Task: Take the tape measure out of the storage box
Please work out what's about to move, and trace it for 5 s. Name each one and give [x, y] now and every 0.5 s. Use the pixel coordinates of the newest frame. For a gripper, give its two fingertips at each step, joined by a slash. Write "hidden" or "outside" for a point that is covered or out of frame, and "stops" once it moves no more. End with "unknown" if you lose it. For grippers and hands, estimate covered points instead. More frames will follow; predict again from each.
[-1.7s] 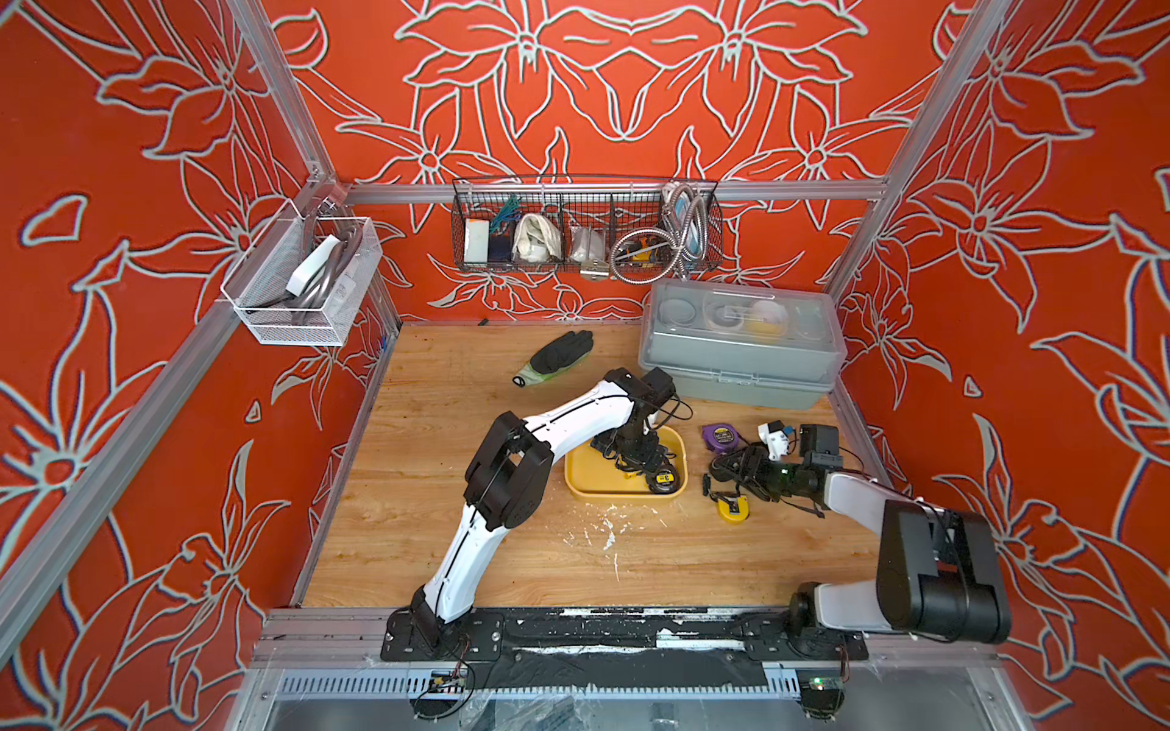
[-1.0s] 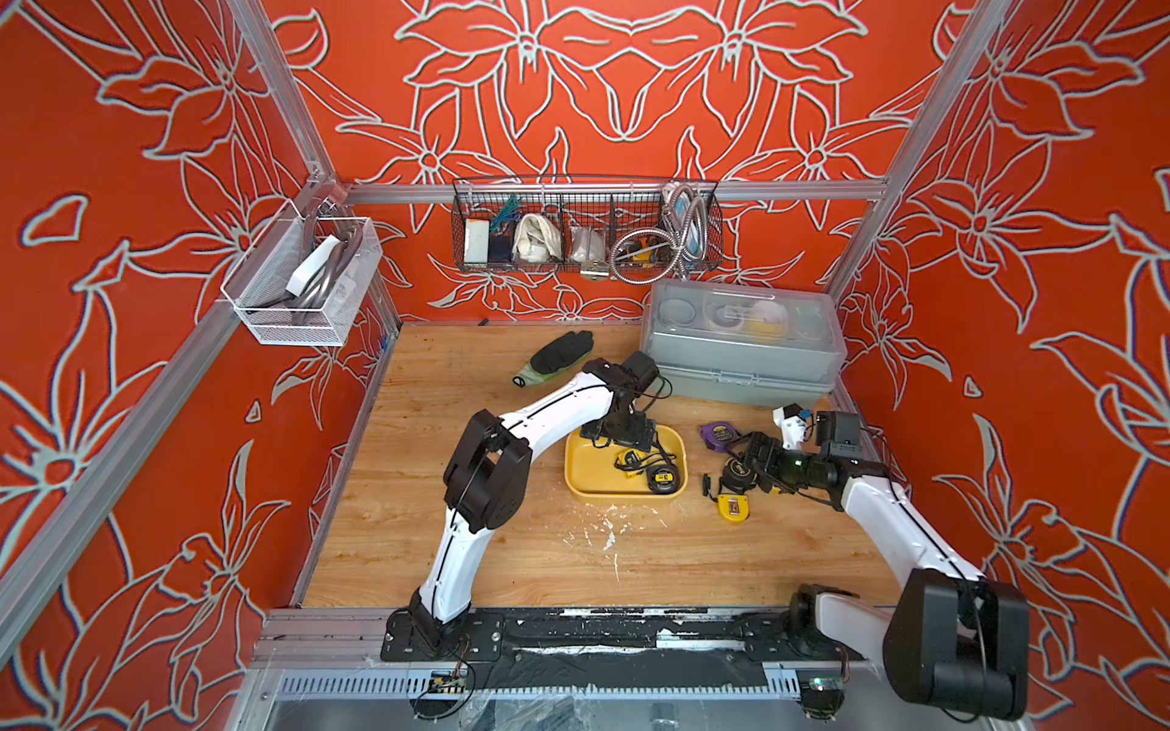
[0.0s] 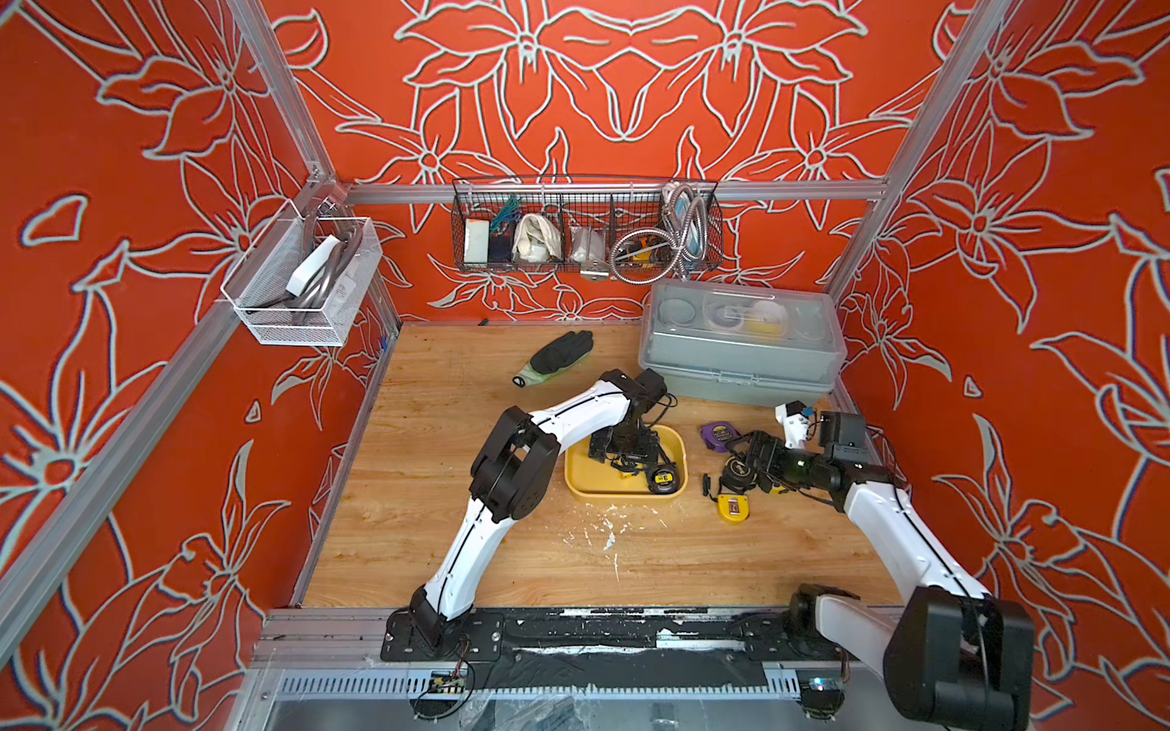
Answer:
small yellow tape measure: [627, 464] hidden hidden hidden hidden hidden [671, 439] [717, 449] [718, 461] [694, 453] [693, 456]
robot's left gripper: [605, 462]/[647, 467] [605, 464]/[632, 469] [598, 451]/[622, 457] [616, 445]/[638, 458] [631, 439]/[652, 454] [631, 443]/[652, 458] [620, 430]/[659, 455] [616, 437]/[658, 454] [627, 464]/[668, 485] [630, 465]/[671, 485] [637, 472]/[677, 492]
robot's right gripper: [727, 446]/[756, 462] [724, 445]/[751, 462] [697, 454]/[719, 462] [668, 433]/[682, 450] [649, 429]/[657, 444] [636, 436]/[639, 442] [638, 434]/[641, 440] [736, 427]/[738, 436] [721, 454]/[727, 461] [695, 441]/[707, 453] [708, 418]/[736, 431]

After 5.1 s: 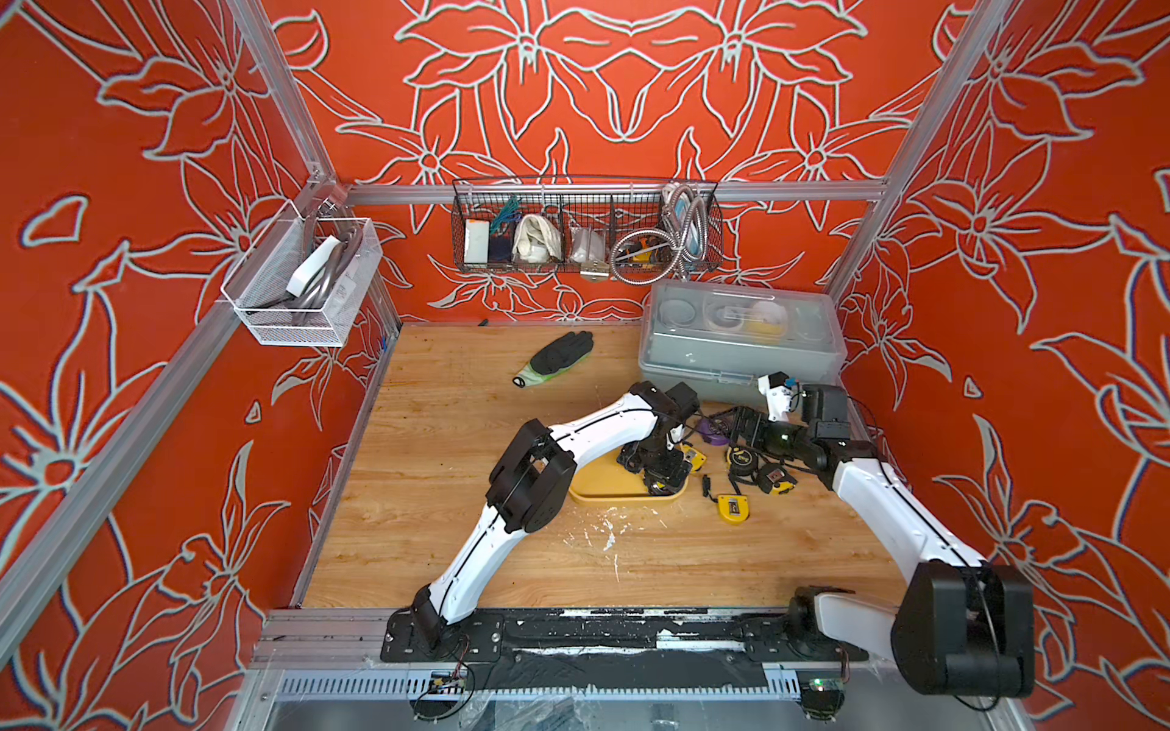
black tape measure with yellow label: [660, 482] [643, 479] [617, 474] [610, 476] [613, 473] [620, 464] [633, 457] [644, 458] [652, 462] [649, 462] [642, 469]
robot's left gripper: [637, 472]/[675, 491] [621, 465]/[658, 485] [601, 466]/[636, 484] [607, 469]/[631, 483] [611, 461]/[633, 478] [617, 454]/[641, 471] [628, 447]/[651, 463] [639, 448]/[661, 465] [648, 452]/[670, 470] [645, 450]/[667, 469] [620, 434]/[658, 461]
robot's right gripper: [711, 419]/[740, 432] [710, 440]/[740, 454] [710, 442]/[739, 457] [705, 451]/[732, 466] [670, 458]/[684, 473] [660, 448]/[674, 460] [657, 443]/[667, 456] [651, 441]/[657, 455] [646, 445]/[649, 455] stops

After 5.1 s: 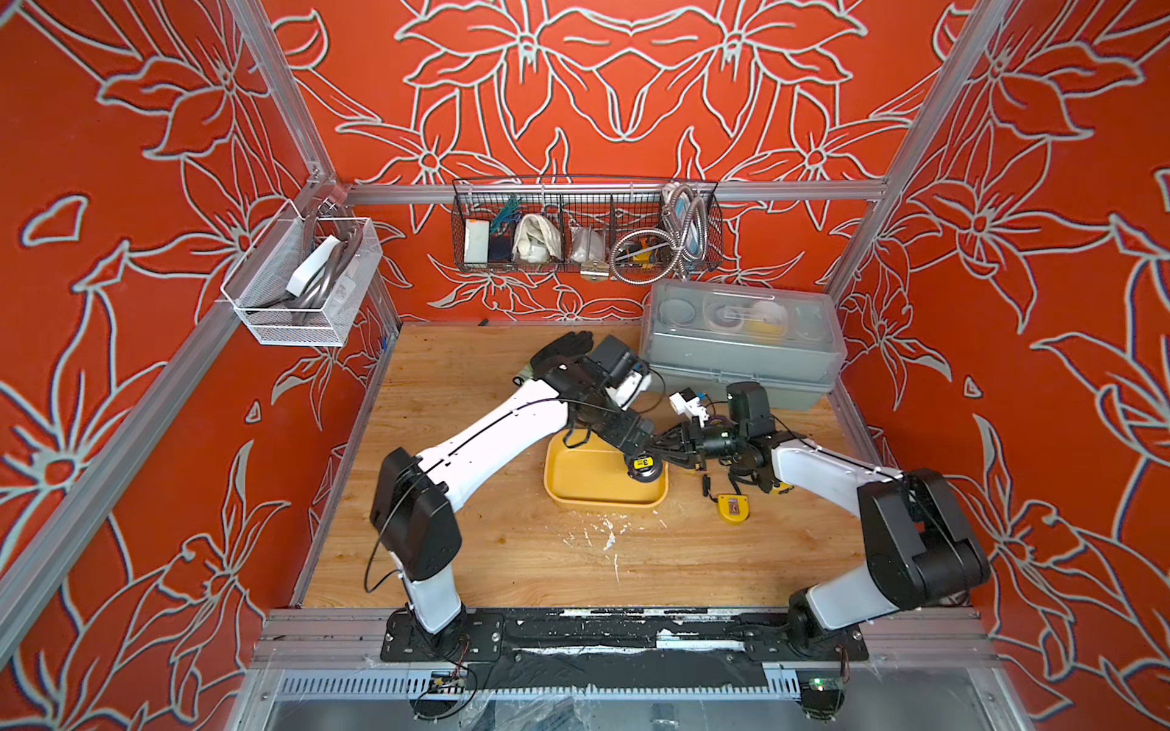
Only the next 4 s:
black tape measure with yellow label: [643, 466] [666, 493] [689, 521] [695, 528] stops
robot's left gripper: [607, 422]/[646, 445] [574, 428]/[616, 445] [570, 430]/[612, 445] [543, 401]/[588, 407] [446, 437]/[493, 430] [438, 453]/[482, 445] [451, 437]/[494, 433] [452, 436]/[495, 433] unknown
robot's right gripper: [648, 446]/[650, 452] [695, 482]/[697, 489] [696, 504]/[702, 512] [706, 441]/[732, 457] [770, 421]/[820, 433] [753, 431]/[800, 434] [744, 425]/[790, 424] [744, 425]/[790, 424] unknown

